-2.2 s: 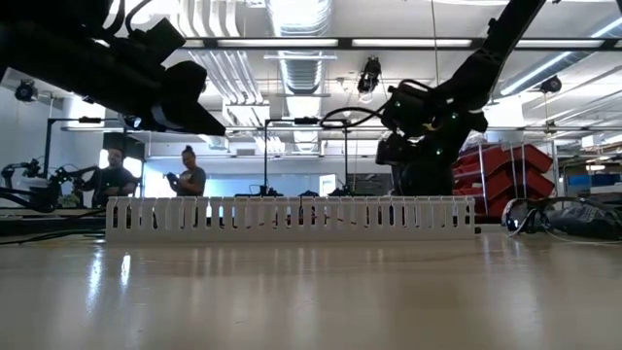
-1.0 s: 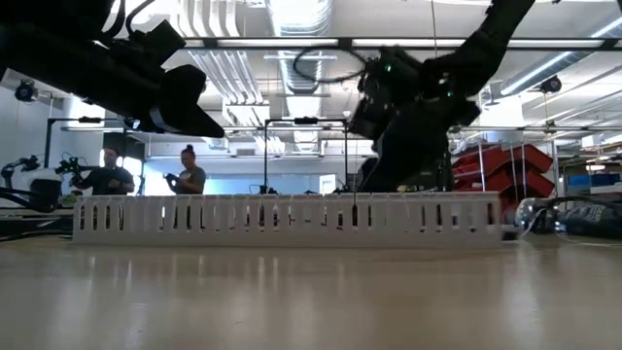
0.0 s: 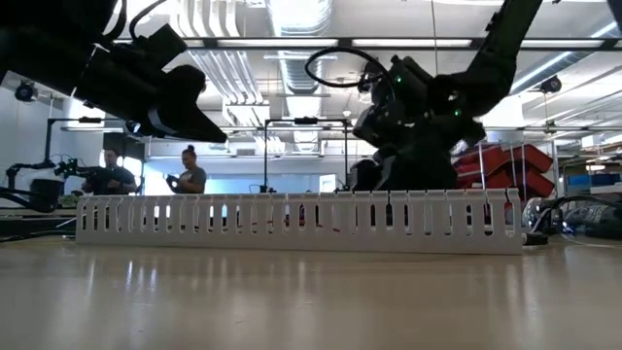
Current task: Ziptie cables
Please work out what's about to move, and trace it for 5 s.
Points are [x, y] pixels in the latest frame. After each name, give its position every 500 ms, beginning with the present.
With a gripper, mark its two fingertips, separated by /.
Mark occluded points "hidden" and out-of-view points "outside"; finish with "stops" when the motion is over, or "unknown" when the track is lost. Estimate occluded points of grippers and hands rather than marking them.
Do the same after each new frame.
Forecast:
white slotted cable duct: [299, 222] [299, 222] [299, 222] [299, 222] [293, 222] [259, 221] [253, 220] [258, 219] [265, 219] stops
long white duct cover: hidden hidden hidden hidden [432, 129] [431, 117] [429, 144] [429, 168] [429, 188] [423, 189] [417, 190]
bundle of cables: [222, 225] [222, 225] [222, 225] [222, 225] [217, 224] [197, 224] [194, 223] [201, 223] [210, 223] stops
left gripper: [225, 140]/[224, 136] [234, 125]/[232, 122] [242, 136]/[235, 132] [250, 153]/[235, 148] [256, 177]/[236, 171] [259, 234]/[242, 221] [227, 244]/[214, 231] [236, 243]/[223, 231] [259, 241]/[244, 230] stops
right gripper: [369, 227]/[340, 223] [347, 225]/[334, 222] [343, 193]/[337, 190] [343, 154]/[343, 150] [343, 121]/[349, 116] [345, 112]/[354, 104] [340, 147]/[335, 141] [338, 175]/[329, 166] [337, 198]/[327, 186] stops

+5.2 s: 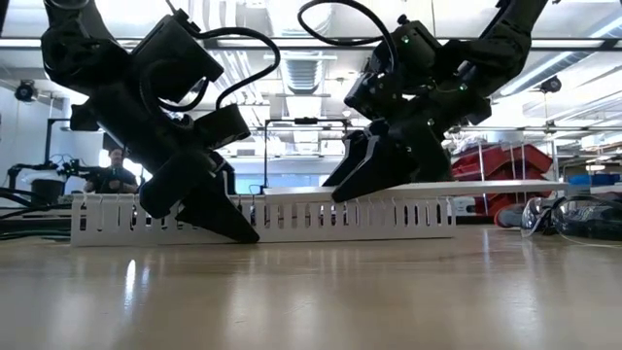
white slotted cable duct: [263, 219] [265, 218] [268, 214] [266, 218] [264, 219] [263, 219] [263, 219] [256, 219] [241, 218] [226, 217] [220, 217]
long white duct cover: [415, 191] [421, 187] [423, 178] [427, 203] [428, 210] [428, 210] [421, 208] [407, 138] [395, 166] [385, 223] [381, 246]
clear safety glasses: [564, 217] [564, 217] [564, 217] [599, 219] [609, 220] [609, 220] [609, 220] [609, 220] [613, 221] [617, 224] [619, 225]
bundle of cables: [209, 223] [210, 222] [212, 219] [210, 222] [208, 223] [207, 223] [207, 223] [201, 223] [190, 222] [178, 221] [173, 221]
left gripper: [256, 240]/[242, 230] [256, 240]/[242, 230] [258, 239]/[244, 229] [256, 241]/[243, 230] [255, 241]/[241, 230] [255, 241]/[241, 230] [255, 241]/[241, 230] [251, 240]/[237, 230] [237, 239]/[229, 227] [222, 238]/[219, 223] [216, 237]/[216, 222]
right gripper: [335, 199]/[322, 189] [334, 197]/[321, 188] [336, 189]/[324, 183] [336, 174]/[336, 167] [380, 176]/[372, 170] [467, 187]/[446, 179] [477, 211]/[469, 201] [455, 147]/[456, 135] [450, 152]/[437, 135] [449, 179]/[416, 158] [404, 201]/[369, 182]

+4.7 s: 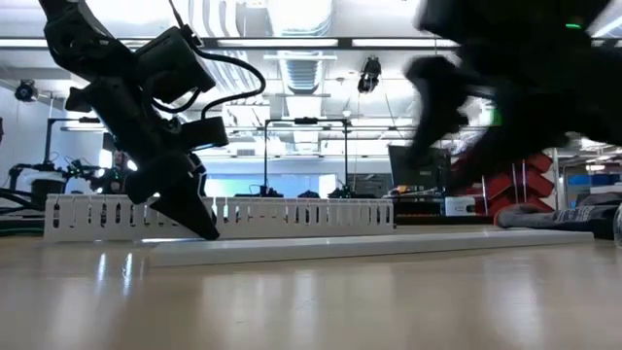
long white duct cover: [381, 246] [380, 246] [380, 246] [379, 246] [381, 247] [379, 247] [381, 247] [380, 247] [372, 244] [376, 207] [394, 161]
right gripper: [448, 190]/[408, 167] [375, 208]/[342, 192] [302, 227]/[276, 216] [245, 243]/[224, 235] [256, 249]/[227, 236] [242, 251]/[223, 238] [244, 254]/[226, 241] [240, 257]/[224, 242] [230, 256]/[217, 241] [248, 221]/[237, 206] [287, 175]/[274, 162]

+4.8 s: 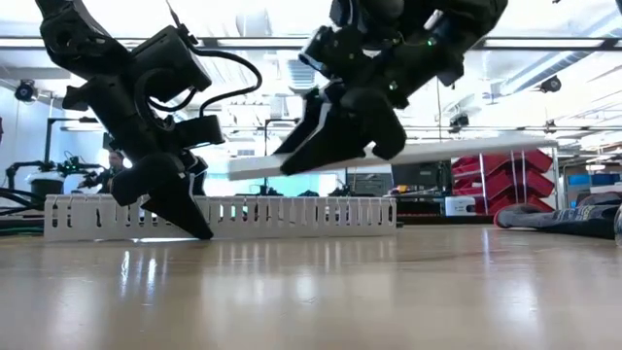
white slotted cable duct: [221, 217] [223, 217] [225, 217] [227, 217] [231, 217] [231, 217] [230, 217] [237, 216] [258, 206] [276, 211] [284, 218]
long white duct cover: [394, 156] [394, 170] [394, 184] [396, 196] [399, 198] [397, 199] [393, 200] [386, 198] [377, 184] [384, 190] [392, 199]
bundle of cables: [174, 221] [176, 221] [178, 221] [181, 221] [184, 221] [184, 221] [183, 221] [189, 220] [208, 212] [223, 215] [230, 222]
left gripper: [210, 237]/[209, 227] [212, 237]/[210, 228] [214, 237]/[212, 228] [217, 237]/[214, 228] [221, 237]/[217, 228] [221, 237]/[217, 228] [221, 237]/[217, 228] [227, 237]/[222, 228] [247, 226]/[241, 218] [241, 213]/[240, 205] [224, 218]/[225, 209]
right gripper: [284, 171]/[271, 157] [291, 182]/[279, 168] [298, 193]/[288, 179] [305, 201]/[295, 189] [309, 202]/[298, 193] [308, 202]/[298, 196] [306, 202]/[295, 196] [292, 200]/[285, 194] [275, 188]/[271, 183] [280, 193]/[276, 188] [287, 201]/[283, 196]

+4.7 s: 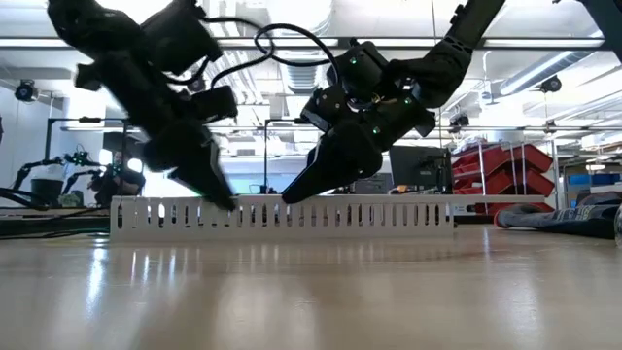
white slotted cable duct: [282, 218] [285, 218] [288, 218] [291, 218] [299, 218] [306, 218] [343, 218] [400, 218] [400, 218] [404, 218] [416, 218]
long white duct cover: [391, 199] [393, 199] [396, 198] [391, 198] [391, 199] [399, 199] [426, 199] [463, 197] [463, 197] [466, 197] [477, 197]
bundle of cables: [228, 222] [231, 222] [234, 222] [237, 222] [245, 222] [251, 222] [284, 222] [335, 222] [335, 222] [337, 221] [344, 221]
left gripper: [231, 209]/[233, 200] [220, 224]/[219, 215] [208, 238]/[205, 229] [212, 238]/[208, 229] [222, 238]/[218, 229] [227, 239]/[223, 229] [254, 239]/[248, 230] [297, 239]/[290, 230] [250, 206]/[249, 198] [235, 237]/[231, 221] [255, 239]/[247, 229]
right gripper: [286, 201]/[282, 195] [287, 201]/[283, 196] [289, 201]/[285, 196] [287, 201]/[283, 196] [294, 202]/[286, 195] [302, 201]/[291, 194] [299, 198]/[289, 193] [288, 195]/[282, 192] [334, 168]/[322, 166] [345, 194]/[331, 191] [355, 200]/[344, 193]

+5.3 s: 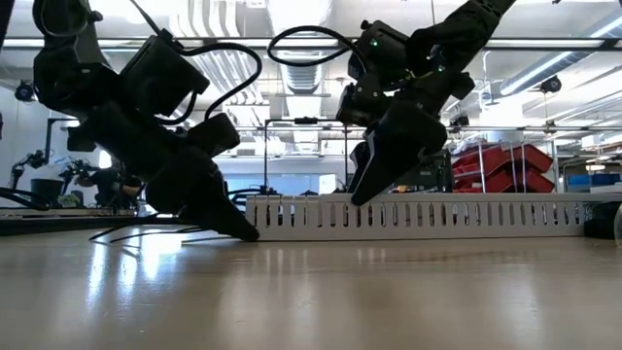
long white duct cover: [477, 197] [472, 197] [470, 196] [458, 197] [456, 197] [451, 195] [440, 194] [431, 194] [432, 193] [427, 196] [423, 197]
left gripper: [257, 239]/[248, 229] [252, 240]/[244, 229] [250, 240]/[242, 229] [253, 240]/[245, 229] [257, 240]/[249, 229] [259, 240]/[250, 229] [261, 240]/[253, 229] [266, 240]/[257, 229] stops
right gripper: [355, 203]/[347, 193] [348, 205]/[339, 195] [349, 205]/[333, 195] [332, 205]/[322, 195] [329, 205]/[318, 194] [322, 204]/[312, 193] [310, 204]/[303, 193] [302, 204]/[295, 192] [296, 204]/[293, 192] stops

